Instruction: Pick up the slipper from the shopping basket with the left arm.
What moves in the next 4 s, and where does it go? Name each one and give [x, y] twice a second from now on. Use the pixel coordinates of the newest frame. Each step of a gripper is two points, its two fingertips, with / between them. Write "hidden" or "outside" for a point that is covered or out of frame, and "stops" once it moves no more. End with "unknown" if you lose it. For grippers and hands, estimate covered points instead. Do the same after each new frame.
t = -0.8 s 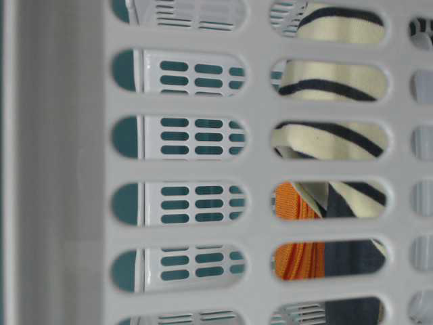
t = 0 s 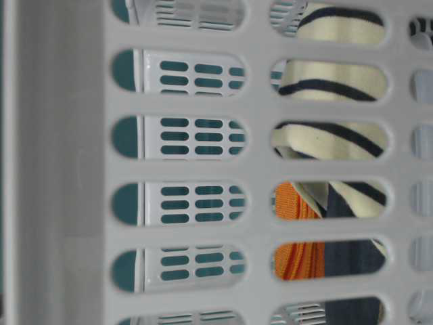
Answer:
cream and navy striped slipper: [342, 169] [342, 169] [344, 169] [347, 169] [257, 162] [102, 150] [33, 146] stops
black and white gripper: outside outside [236, 117]/[239, 130] [338, 107]/[345, 128] [237, 114]/[238, 127] [72, 117]/[72, 127] [10, 117]/[10, 128] stops

